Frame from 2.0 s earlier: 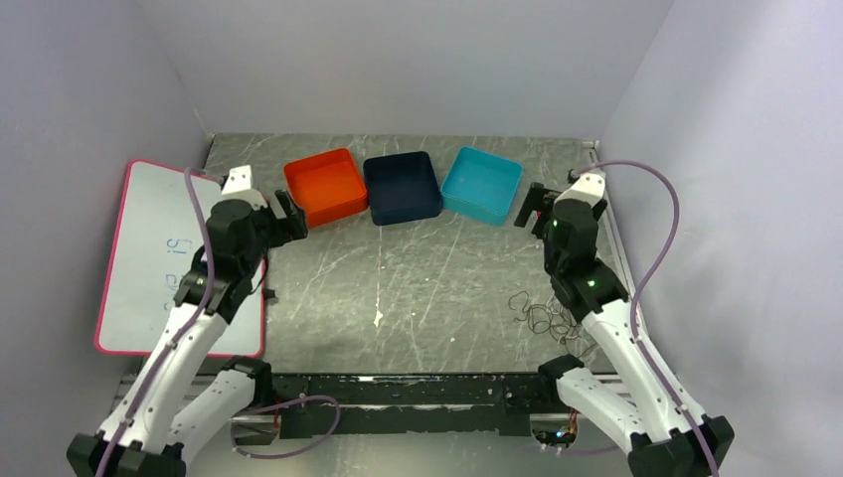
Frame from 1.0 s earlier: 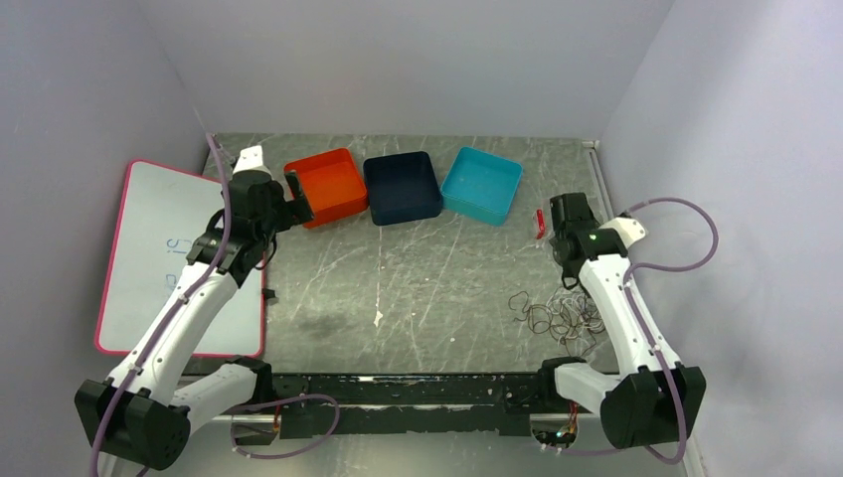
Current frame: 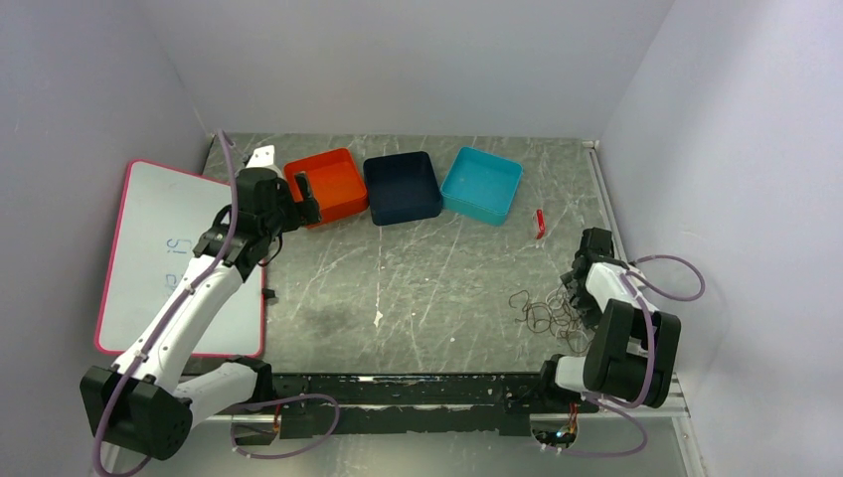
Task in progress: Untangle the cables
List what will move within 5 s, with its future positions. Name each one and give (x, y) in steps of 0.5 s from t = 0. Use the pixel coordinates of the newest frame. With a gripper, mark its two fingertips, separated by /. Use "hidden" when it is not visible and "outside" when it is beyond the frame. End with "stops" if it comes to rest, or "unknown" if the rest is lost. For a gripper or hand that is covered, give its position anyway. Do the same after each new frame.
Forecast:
black cable: (564, 311) (556, 305) (514, 281) (409, 273) (393, 282) (392, 282) (391, 282) (391, 282) (392, 282) (393, 279) (395, 271)
white cable: (568, 311) (560, 300) (511, 267) (393, 267) (395, 298) (395, 298) (395, 298) (395, 298) (395, 297) (395, 295) (395, 290)
brown cable: (545, 314) (539, 313) (506, 305) (429, 303) (419, 308) stops
robot's left gripper: (280, 212)/(317, 204) (284, 212)/(316, 205) (281, 211)/(308, 205) (277, 217)/(304, 210) (281, 222)/(309, 215) (288, 223)/(318, 216) (287, 222)/(323, 214) (286, 217)/(323, 209) (293, 211)/(329, 208) (293, 193)/(329, 193) (296, 176)/(332, 186)
robot's right gripper: (573, 294)/(588, 324) (581, 305)/(582, 307) (514, 269)/(514, 269) (402, 265)/(402, 265) (392, 275)/(411, 262) (417, 272)/(442, 264) (417, 290)/(437, 286) (416, 295)/(425, 294) (417, 290)/(417, 290) (411, 266)/(411, 266) (403, 245)/(403, 245)

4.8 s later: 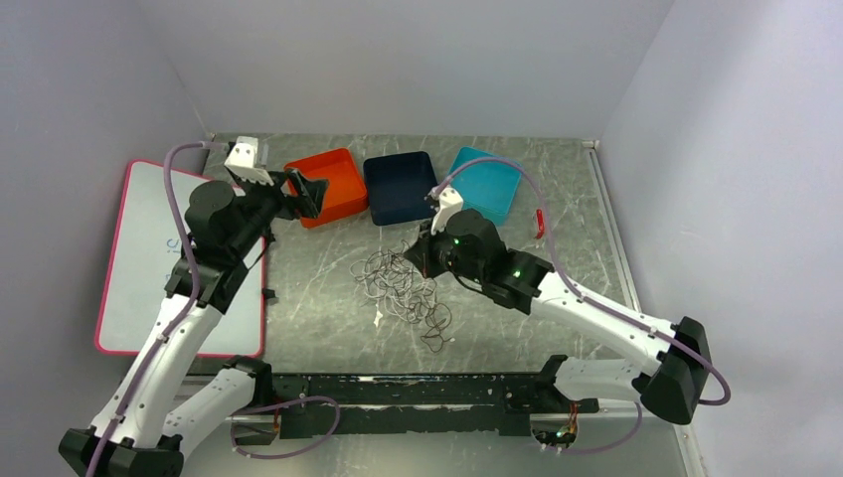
black cable: (394, 274) (396, 264) (391, 254) (389, 252) (389, 252) (390, 242) (392, 230) (401, 206) (416, 187) (425, 181) (435, 181)
robot's left gripper: (288, 173)/(326, 179) (317, 180)/(347, 198) (344, 181)/(362, 210) (372, 199)/(385, 231) (387, 198)/(400, 227) (398, 216)/(403, 228) (398, 249)/(400, 253) (398, 267)/(400, 271) (398, 279)/(401, 283) (400, 284)/(405, 290) (398, 265)/(407, 279)
robot's right gripper: (407, 253)/(407, 253) (400, 224)/(400, 224) (387, 204)/(387, 204) (382, 203)/(382, 203) (376, 204)/(376, 204) (376, 196)/(376, 196) (384, 171)/(384, 171) (402, 137)/(402, 136) (429, 111)/(429, 111) (446, 100)/(446, 100) (451, 107)/(452, 107)

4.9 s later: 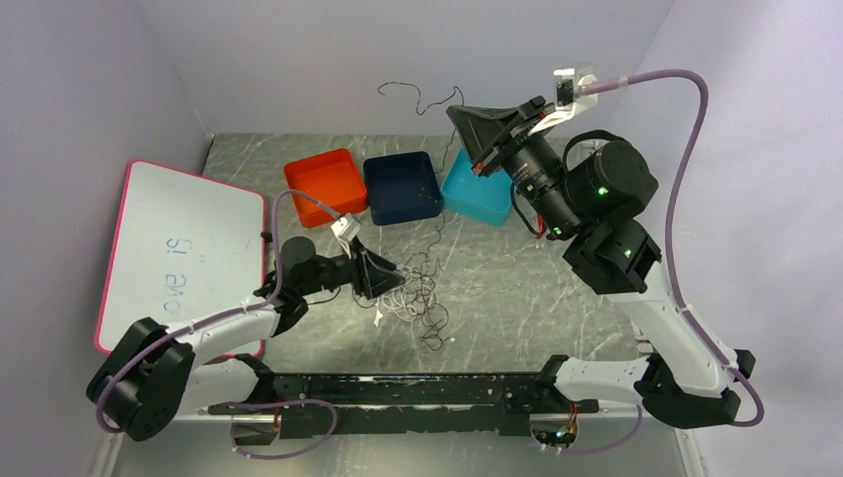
black cable: (435, 181) (435, 181) (449, 170) (470, 152) (514, 136) (569, 134) (628, 123) (654, 109) (500, 131) (500, 138) (500, 143)
robot's left gripper: (396, 266)/(405, 279) (418, 280)/(432, 295) (434, 281)/(441, 286) (417, 301)/(417, 301) (406, 308)/(407, 308) (406, 309)/(406, 309) (408, 307)/(408, 307) (405, 307)/(406, 308) (390, 301)/(402, 305) (374, 276)/(401, 284) (360, 272)/(391, 279)
robot's right gripper: (453, 105)/(453, 105) (452, 109)/(452, 109) (457, 110)/(457, 110) (508, 74)/(509, 74) (585, 35)/(585, 35) (692, 16)/(692, 16) (807, 16)/(808, 16) (769, 22)/(770, 22) (531, 51)/(531, 51) (537, 55)/(537, 55) (541, 56)/(542, 56)

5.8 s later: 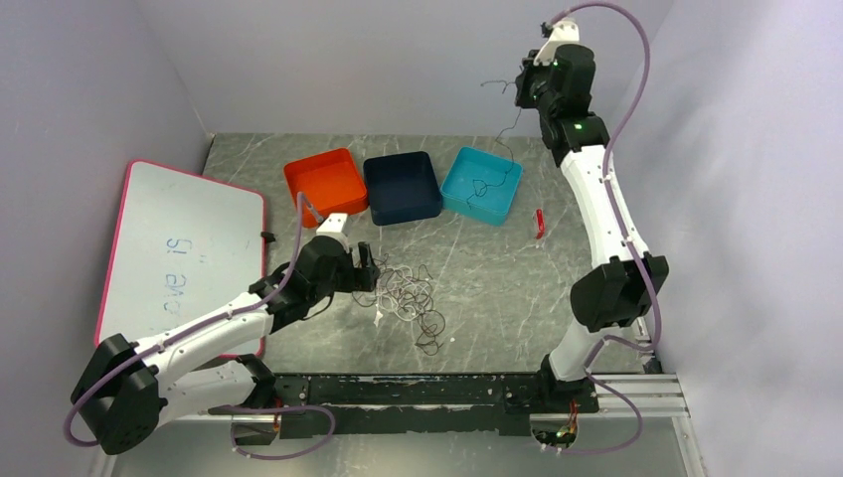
black cable: (498, 152) (488, 173) (486, 186) (486, 188) (486, 187) (486, 186) (486, 186) (486, 186) (485, 187) (482, 191) (479, 192)
robot's right gripper: (519, 80)/(519, 80) (498, 130)/(498, 130) (484, 168)/(484, 168) (476, 174)/(486, 174) (466, 148)/(479, 147) (491, 149)/(507, 150) (538, 161)/(555, 167) (537, 169)/(545, 172) (506, 170)/(515, 173) (469, 176)/(479, 177) (468, 183)/(481, 184)

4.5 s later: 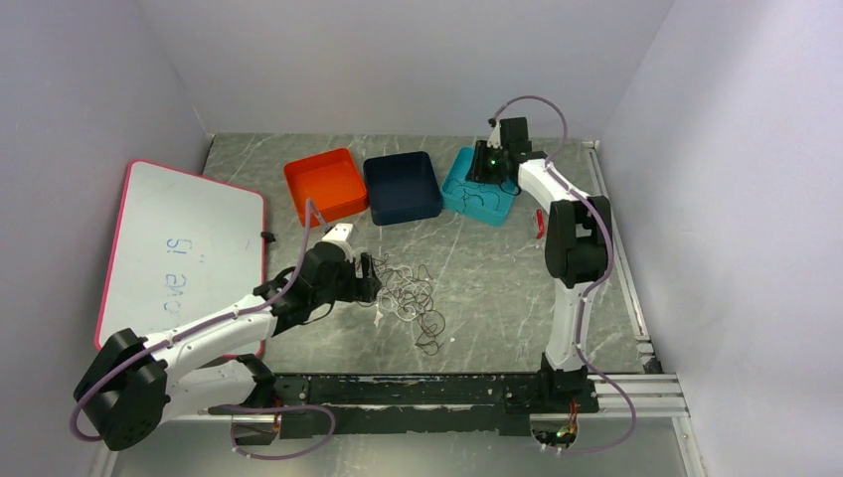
robot's right gripper: (467, 179)/(477, 180) (468, 181)/(482, 183) (471, 187)/(486, 189) (458, 205)/(472, 212) (459, 206)/(468, 211) (460, 201)/(464, 203) (461, 200)/(462, 201) (470, 179)/(470, 179) (480, 177)/(480, 177) (483, 167)/(492, 171) (478, 175)/(487, 177)

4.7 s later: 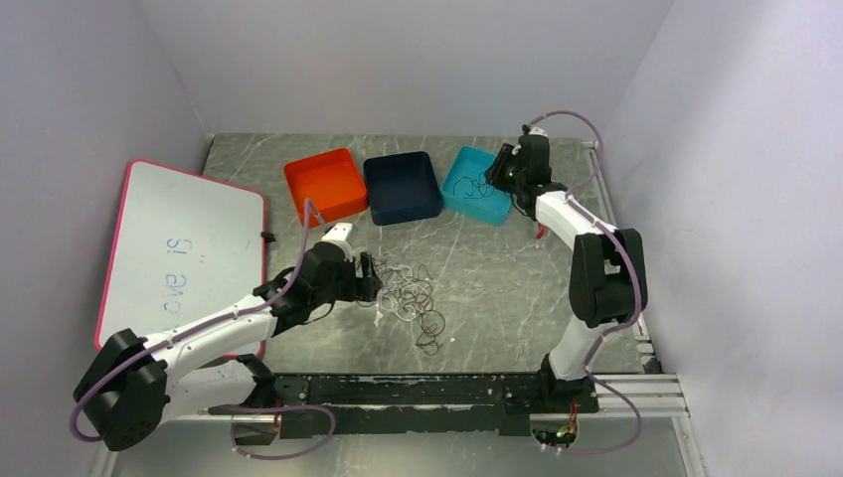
brown cable: (407, 304) (406, 304) (405, 304) (404, 303) (404, 303) (404, 303) (404, 303) (404, 303) (404, 300) (400, 290) (396, 279)
robot's left gripper: (352, 278)/(380, 281) (347, 274)/(376, 275) (327, 247)/(356, 244) (334, 254)/(362, 255) (328, 237)/(360, 238) (327, 232)/(358, 233) (331, 236)/(361, 237) (332, 238)/(362, 240) (344, 233)/(370, 239) (362, 213)/(382, 235) (374, 205)/(391, 233)
robot's right gripper: (486, 173)/(495, 177) (458, 193)/(468, 194) (430, 229)/(440, 227) (426, 253)/(438, 252) (415, 267)/(427, 266) (405, 274)/(416, 269) (405, 281)/(414, 276) (407, 283)/(410, 281) (401, 249)/(401, 249) (393, 225)/(393, 225) (387, 228)/(387, 228)

